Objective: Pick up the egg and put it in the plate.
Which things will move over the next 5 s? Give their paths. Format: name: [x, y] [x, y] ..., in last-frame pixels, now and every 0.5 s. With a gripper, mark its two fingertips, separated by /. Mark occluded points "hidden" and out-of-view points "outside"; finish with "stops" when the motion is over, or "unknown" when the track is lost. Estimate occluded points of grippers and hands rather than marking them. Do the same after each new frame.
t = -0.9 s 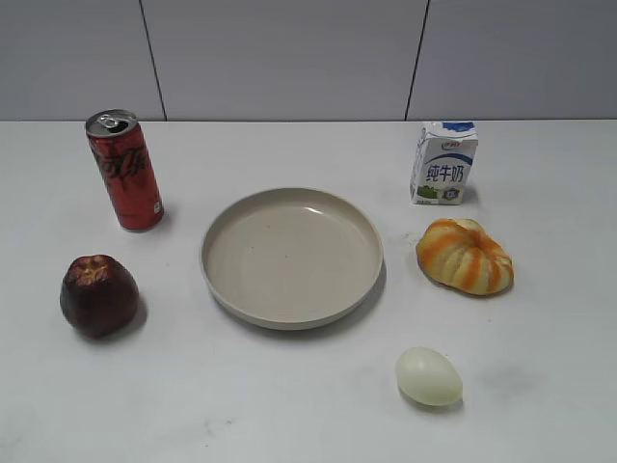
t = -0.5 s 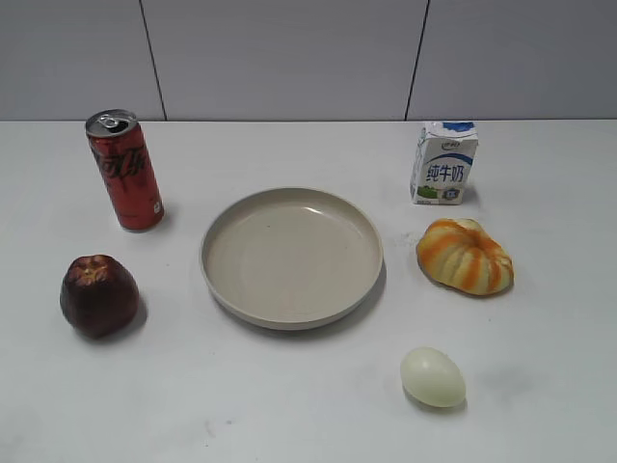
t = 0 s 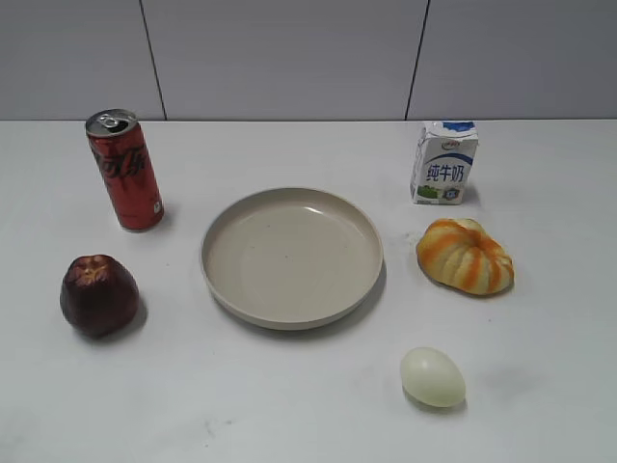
pale white egg: [433, 377] [433, 377] [433, 377] [433, 377] [425, 351] [416, 317] [337, 224] [293, 231] [266, 235] [247, 234] [260, 248]
robot's right gripper: outside outside [581, 331]/outside [427, 352]/[454, 309] [419, 395]/[439, 349] [412, 361]/[427, 327] [294, 185]/[322, 163] [284, 235]/[322, 208] [307, 188]/[352, 173] [494, 148]/[544, 138] [580, 155]/outside

